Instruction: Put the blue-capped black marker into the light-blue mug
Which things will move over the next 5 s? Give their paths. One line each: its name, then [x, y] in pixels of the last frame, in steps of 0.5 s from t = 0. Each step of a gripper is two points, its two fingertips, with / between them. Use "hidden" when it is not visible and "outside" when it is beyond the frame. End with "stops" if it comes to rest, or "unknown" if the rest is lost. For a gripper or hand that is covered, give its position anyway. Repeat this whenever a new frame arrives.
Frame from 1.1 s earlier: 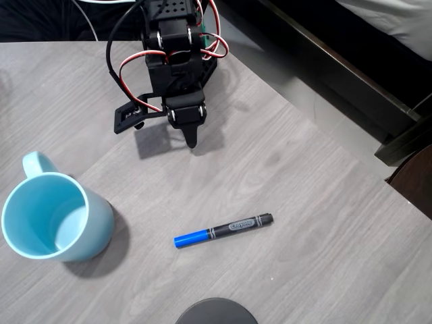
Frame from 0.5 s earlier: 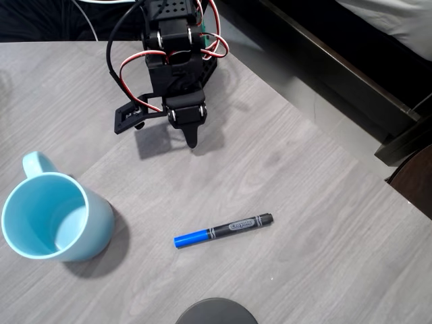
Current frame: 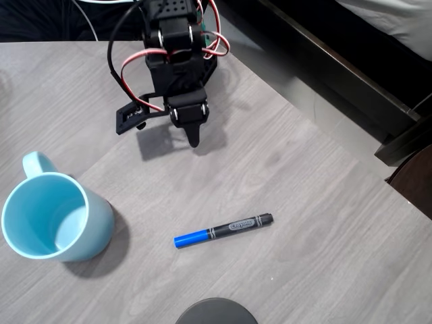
blue-capped black marker: [223, 230] [223, 230] [223, 230] [223, 230] [223, 230] [225, 231] [186, 230] [104, 231] [51, 243] [47, 245] [55, 244]
gripper: [194, 145]/[194, 145] [199, 146]/[199, 146] [218, 195]/[218, 195] [222, 223]/[222, 224] [218, 223]/[219, 242] [220, 225]/[221, 231] [215, 234]/[214, 241] [63, 215]/[52, 217] [38, 237]/[26, 237] [51, 240]/[40, 239] [59, 241]/[41, 241]

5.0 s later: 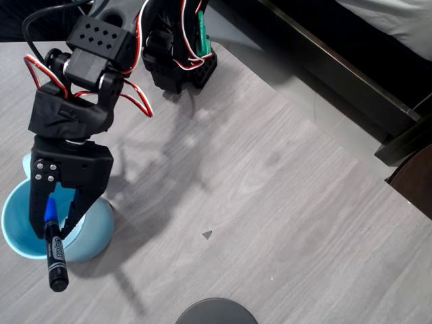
blue-capped black marker: [55, 244] [50, 227] [65, 224] [59, 226] stops
gripper: [59, 241]/[41, 241] [67, 238]/[18, 238] [151, 199]/[151, 199] [184, 178]/[184, 178] [193, 179]/[193, 179] [202, 168]/[202, 168] [190, 150]/[190, 150] [186, 147]/[186, 147] stops

